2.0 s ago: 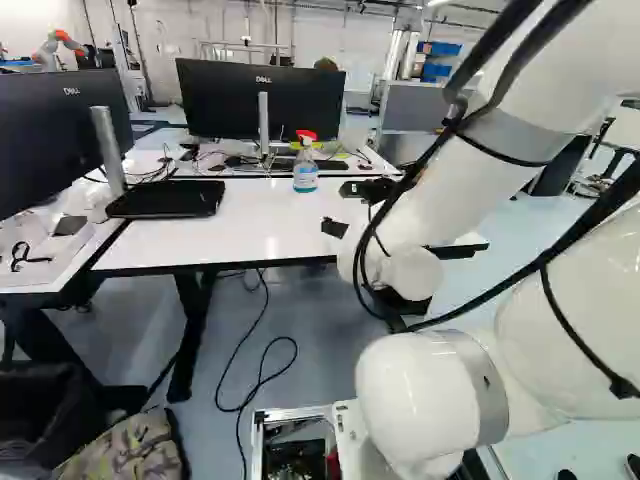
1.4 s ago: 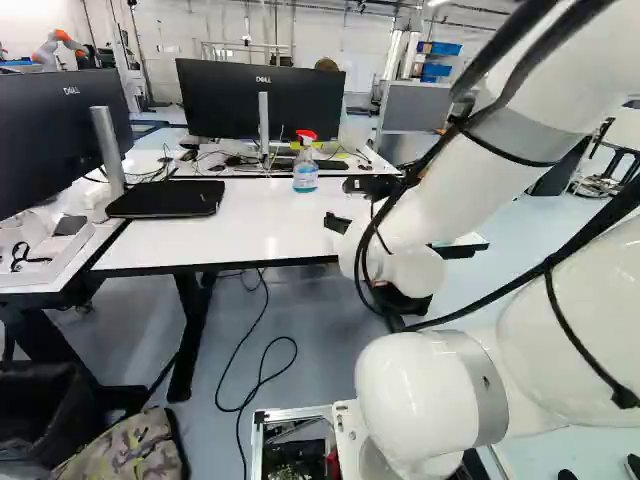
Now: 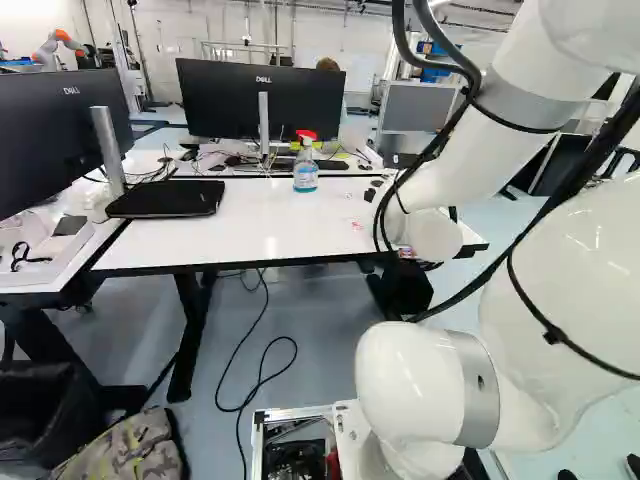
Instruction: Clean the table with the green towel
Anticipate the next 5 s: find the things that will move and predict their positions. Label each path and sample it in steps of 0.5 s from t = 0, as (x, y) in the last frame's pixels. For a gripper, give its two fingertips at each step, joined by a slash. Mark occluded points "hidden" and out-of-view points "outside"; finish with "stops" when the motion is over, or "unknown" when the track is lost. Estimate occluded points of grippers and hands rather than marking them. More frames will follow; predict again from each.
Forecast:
green towel: (412, 229) (412, 229) (412, 229) (412, 229) (412, 229) (412, 229) (414, 228) (413, 227) (405, 221) (391, 217) (375, 216)
robot's right gripper: (372, 192)/(416, 197) (386, 190)/(430, 197) (399, 192)/(442, 200) (404, 207)/(446, 217) (397, 219)/(438, 229) (396, 223)/(437, 233) (406, 227)/(423, 231) (414, 228)/(416, 229) (408, 218)/(410, 219) (394, 209)/(396, 209) (378, 207)/(380, 207)

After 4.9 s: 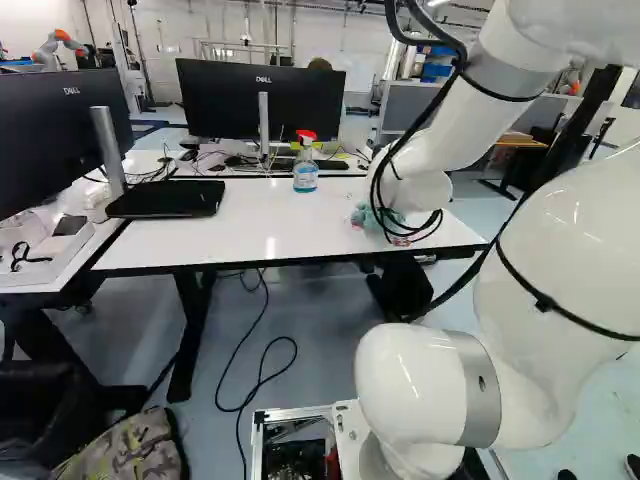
green towel: (378, 216) (362, 214) (358, 218) (357, 222) (357, 224) (353, 224) (344, 220) (344, 213) (353, 213) (352, 221) (347, 225)
robot's right gripper: (381, 207)/(383, 208) (365, 206)/(367, 206) (360, 209)/(362, 209) (359, 215)/(361, 215) (359, 226)/(361, 226) (353, 227)/(355, 227) (344, 222)/(346, 222) (343, 214)/(345, 214) (356, 215)/(357, 216) (357, 223)/(359, 223) (348, 228)/(350, 228)

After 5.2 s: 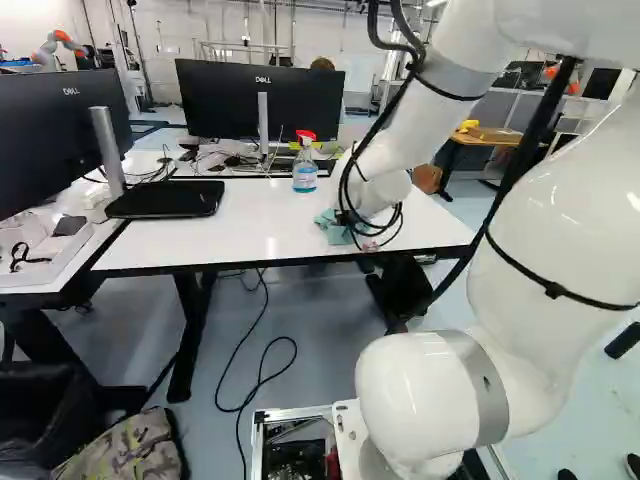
green towel: (342, 225) (333, 218) (334, 211) (344, 213) (349, 218) (349, 222) (342, 220) (333, 219) (324, 220) (318, 219) (321, 209)
robot's right gripper: (342, 226)/(344, 226) (333, 219)/(336, 219) (334, 212)/(336, 212) (347, 214)/(349, 214) (351, 221)/(353, 221) (351, 226)/(353, 226) (345, 214)/(348, 214) (331, 213)/(333, 213) (318, 216)/(320, 216) (318, 216)/(320, 216) (322, 203)/(324, 203)

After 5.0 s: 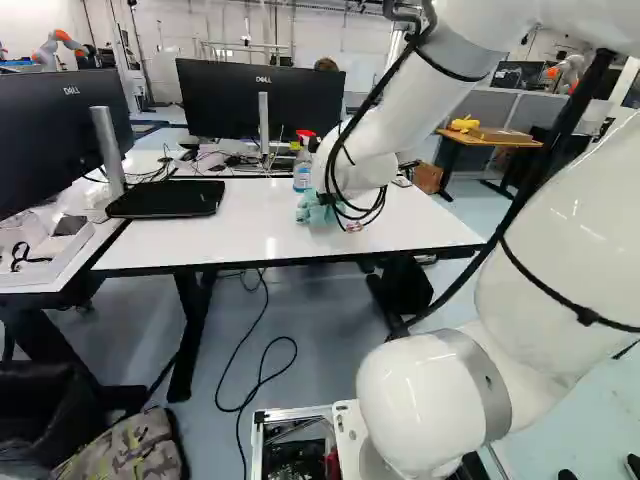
green towel: (321, 209) (331, 202) (340, 197) (347, 193) (349, 187) (353, 183) (355, 186) (354, 188) (354, 190) (353, 193) (353, 196)
robot's right gripper: (322, 203)/(324, 203) (331, 197)/(333, 197) (341, 193)/(343, 193) (347, 187)/(349, 188) (350, 182)/(352, 182) (353, 177)/(354, 177) (356, 181)/(357, 181) (355, 186)/(356, 186) (355, 189)/(356, 189) (352, 191)/(354, 191) (351, 197)/(353, 197)

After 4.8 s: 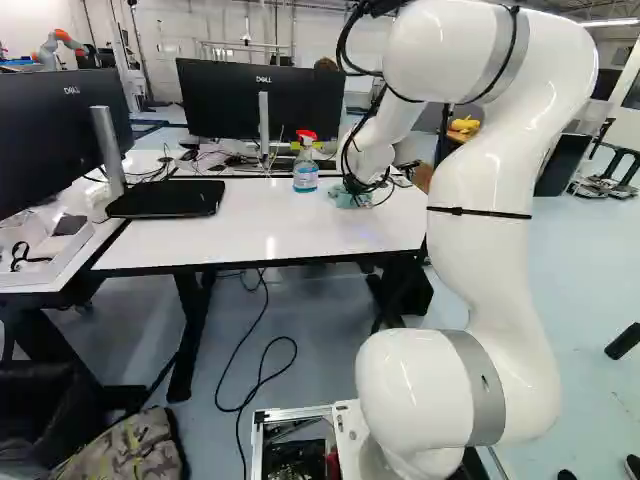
green towel: (351, 196) (356, 196) (364, 194) (361, 189) (354, 187) (343, 189) (339, 192) (345, 194) (352, 194) (358, 191) (357, 188)
robot's right gripper: (350, 194)/(352, 194) (357, 198)/(359, 198) (367, 195)/(368, 195) (364, 190)/(366, 190) (353, 187)/(355, 187) (343, 187)/(344, 188) (337, 191)/(339, 191) (342, 196)/(344, 196) (354, 196)/(356, 196) (364, 193)/(365, 193) (359, 188)/(361, 188)

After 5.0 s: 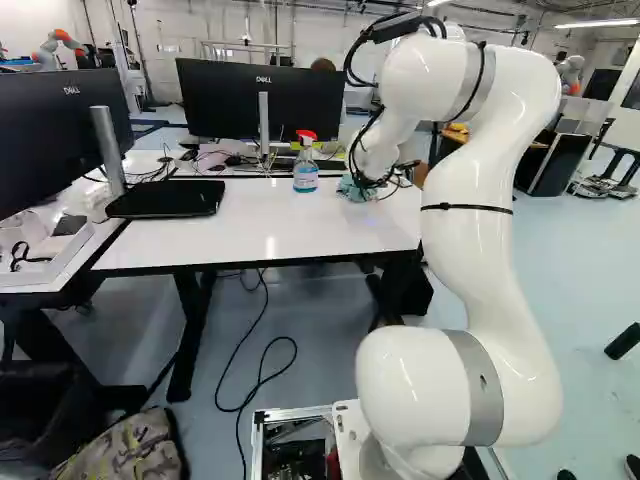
green towel: (357, 188) (349, 188) (344, 187) (342, 186) (337, 188) (327, 192) (325, 194) (326, 194) (326, 194) (328, 192) (335, 186)
robot's right gripper: (359, 188)/(361, 188) (348, 187)/(350, 187) (346, 184)/(347, 184) (344, 180)/(346, 180) (336, 183)/(338, 183) (327, 187)/(329, 187) (324, 189)/(326, 189) (327, 189)/(329, 190) (328, 190)/(330, 190) (329, 188)/(330, 188) (337, 179)/(339, 179)

